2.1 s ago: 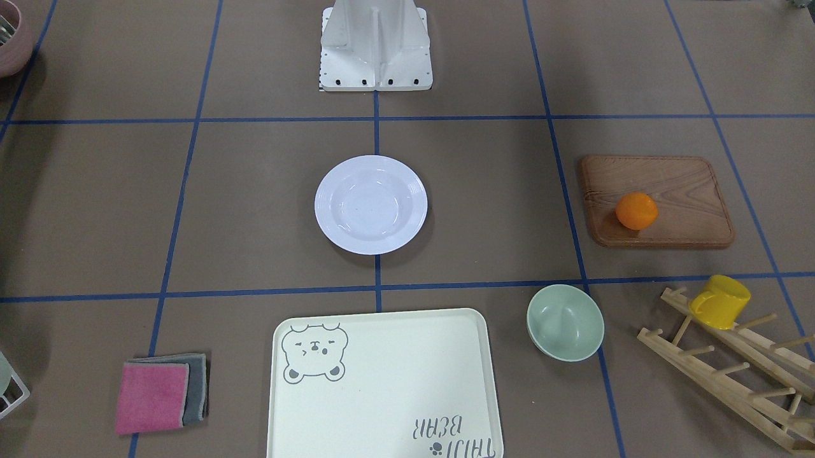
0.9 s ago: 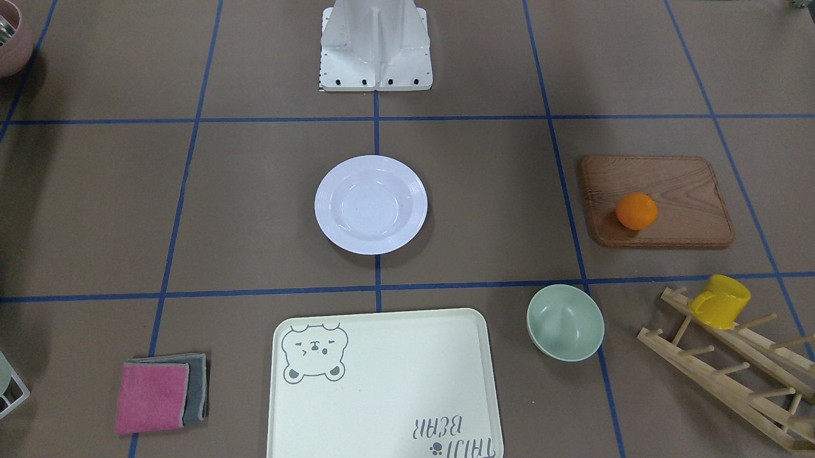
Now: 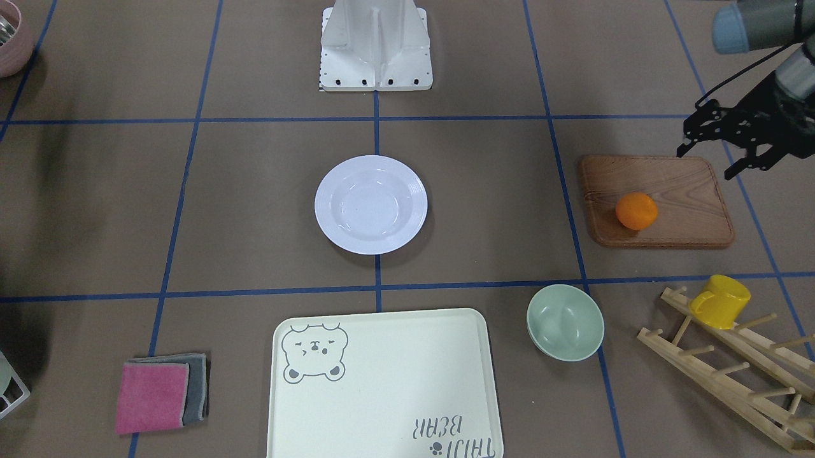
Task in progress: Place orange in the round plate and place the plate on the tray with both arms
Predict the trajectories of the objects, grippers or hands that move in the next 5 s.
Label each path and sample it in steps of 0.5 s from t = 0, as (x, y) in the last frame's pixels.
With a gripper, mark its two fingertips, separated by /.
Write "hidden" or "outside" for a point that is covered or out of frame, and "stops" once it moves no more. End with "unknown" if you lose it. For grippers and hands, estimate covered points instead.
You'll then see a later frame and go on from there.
orange: (637, 211) (637, 211) (637, 211) (606, 212) (575, 212) (530, 210) (465, 204) (400, 197) (372, 195) stops
robot's left gripper: (726, 175)/(681, 155) (671, 221)/(630, 202) (658, 225)/(619, 208) (653, 226)/(615, 210) (623, 221)/(590, 208) (516, 219)/(479, 210) (416, 200)/(378, 196) (391, 204)/(355, 203) (394, 201)/(350, 199) (467, 211)/(419, 205) (652, 215)/(596, 201)
robot's right gripper: outside outside outside outside outside (23, 208)/outside (63, 204)/(35, 204) (121, 204)/(100, 203) (180, 188)/(161, 189) (231, 174)/(216, 175) (281, 155)/(269, 159)

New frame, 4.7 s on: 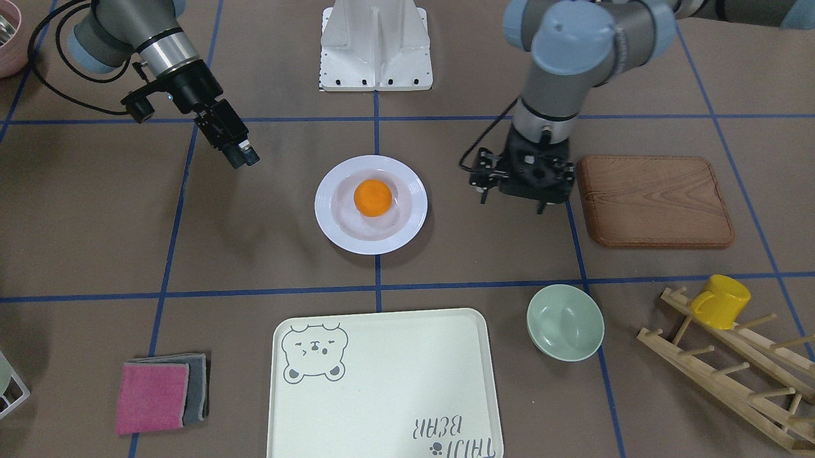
orange: (373, 196) (373, 196) (373, 196) (373, 196) (373, 196) (377, 213) (380, 230) (381, 251) (380, 279) (383, 307) (387, 335)
white round plate: (371, 204) (371, 204) (371, 204) (371, 204) (371, 204) (374, 208) (377, 211) (376, 225) (369, 253) (370, 293) (375, 338)
robot's left gripper: (539, 213)/(488, 203) (747, 213)/(688, 196) outside outside outside outside outside outside outside outside outside
robot's right gripper: (257, 164)/(244, 168) (290, 157)/(279, 159) (307, 166)/(295, 165) (327, 182)/(317, 178) (337, 192)/(326, 185) (346, 194)/(338, 188) (343, 194)/(340, 192) (339, 191)/(339, 191) (330, 210)/(329, 210) (336, 312)/(336, 312) (353, 355)/(353, 353)

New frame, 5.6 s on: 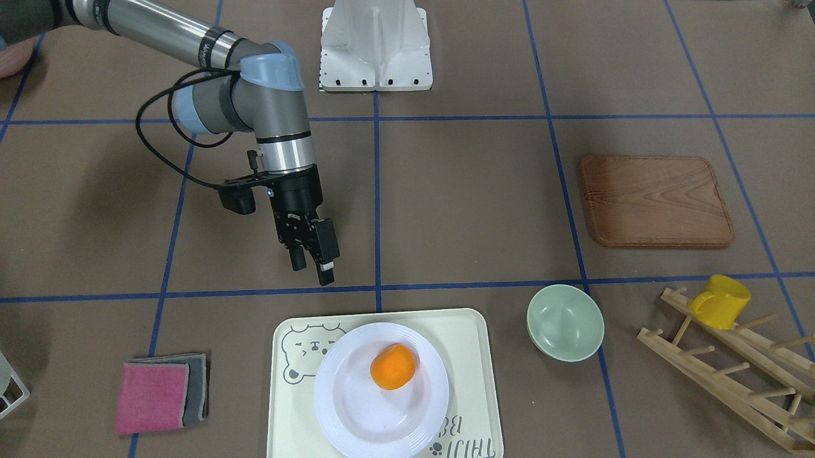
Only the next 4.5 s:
robot's right gripper: (327, 285)/(303, 273) (214, 276)/(165, 260) (26, 267)/outside outside outside stops

